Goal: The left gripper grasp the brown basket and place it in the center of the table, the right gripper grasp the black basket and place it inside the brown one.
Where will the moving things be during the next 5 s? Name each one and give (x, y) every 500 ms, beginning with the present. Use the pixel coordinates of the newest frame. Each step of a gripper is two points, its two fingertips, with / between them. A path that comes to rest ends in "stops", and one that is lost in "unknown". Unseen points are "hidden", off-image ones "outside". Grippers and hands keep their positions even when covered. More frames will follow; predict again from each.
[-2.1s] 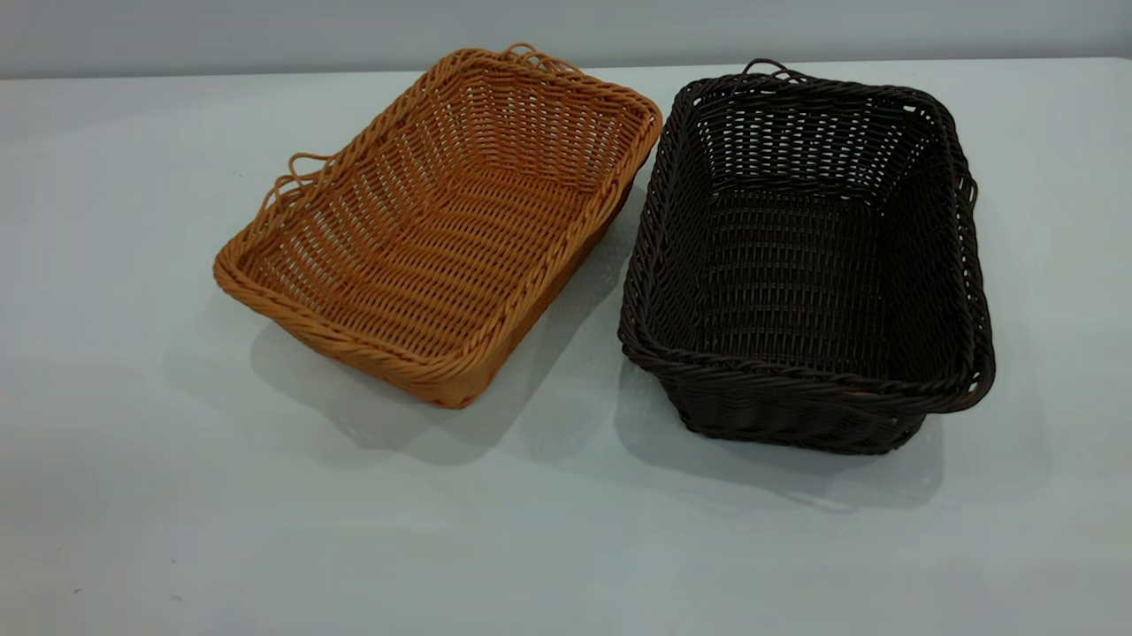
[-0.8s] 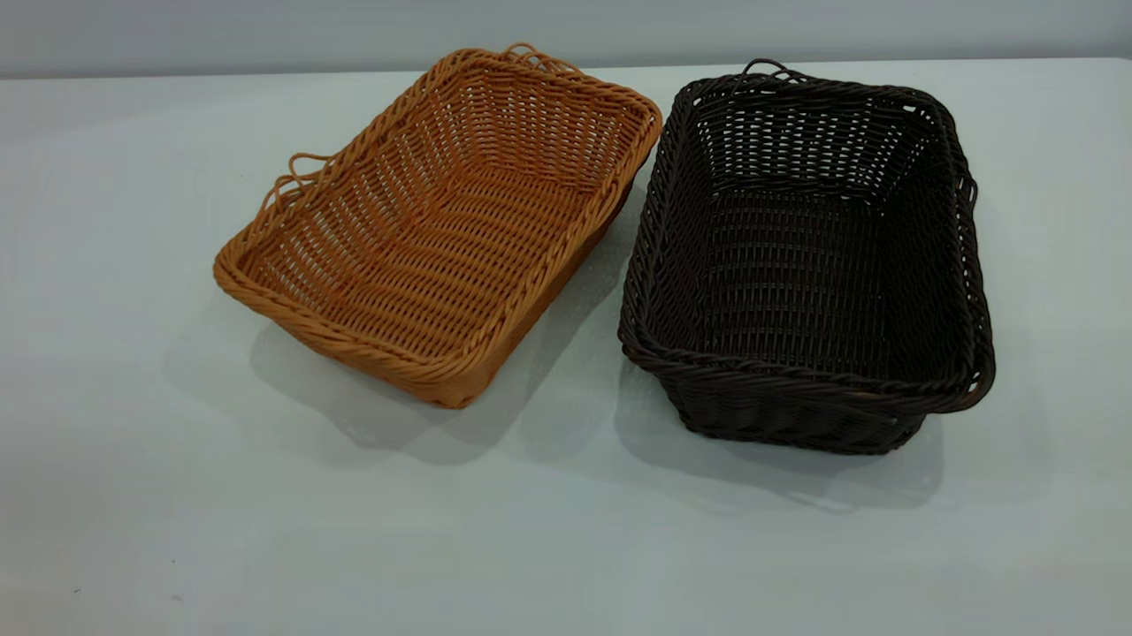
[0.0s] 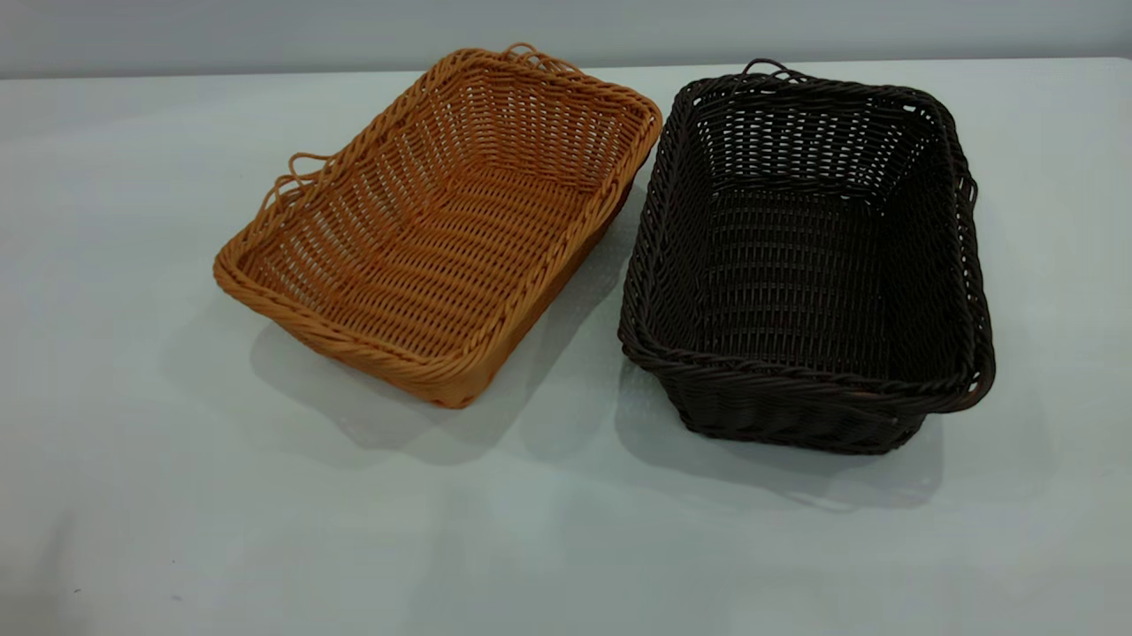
brown wicker basket: (442, 226) (442, 226) (442, 226) (442, 226) (458, 185) (463, 156) (465, 131) (466, 106) (467, 99) (458, 100) (447, 139)
black wicker basket: (807, 261) (807, 261) (807, 261) (807, 261) (807, 261) (807, 261) (807, 261) (807, 261) (806, 256) (801, 230) (820, 180)
robot's left gripper: outside outside (252, 34)/(322, 53) (312, 183)/(370, 201) (371, 180)/(381, 183) (368, 88)/(378, 91) (379, 39)/(388, 42) (381, 30)/(390, 33) (380, 30)/(390, 33) (376, 34)/(386, 37) (329, 49)/(339, 53)
robot's right gripper: outside outside outside outside (985, 197)/(1085, 259) (821, 275)/(900, 360) (779, 311)/(838, 398) (760, 337)/(815, 425) (741, 360)/(796, 446) (819, 341)/(863, 396) (993, 263)/(1001, 272)

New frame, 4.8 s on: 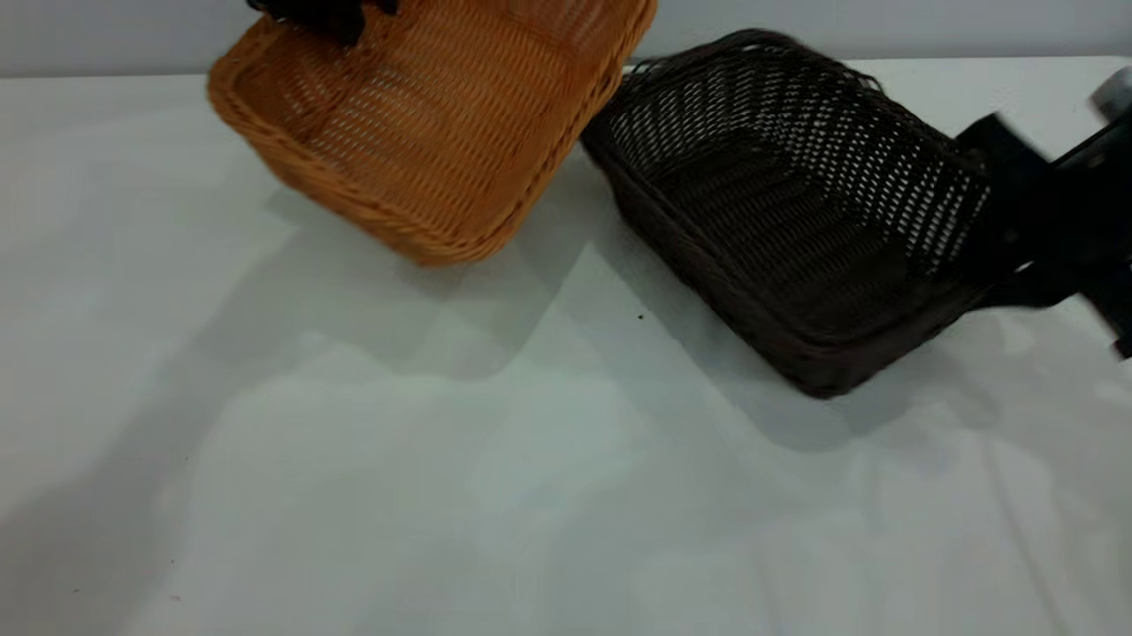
brown wicker basket: (437, 102) (470, 218) (523, 298) (551, 320) (551, 320) (549, 320) (543, 319) (536, 318) (537, 309) stops
black wicker basket: (791, 208) (884, 120) (914, 84) (815, 106) (663, 140) (561, 175) (549, 216) (536, 256) stops
robot's left gripper: (347, 31)/(357, 34) (360, 133)/(366, 140) (535, 210)/(536, 226) (545, 90)/(582, 127) outside outside outside outside outside outside outside
robot's right gripper: (944, 301)/(953, 312) (1087, 128)/(1094, 138) (1094, 111)/(1101, 121) (1096, 107)/(1103, 117) (1028, 80)/(1037, 89) (758, 180)/(769, 185) (749, 240)/(763, 245) (736, 208)/(788, 226) outside outside outside

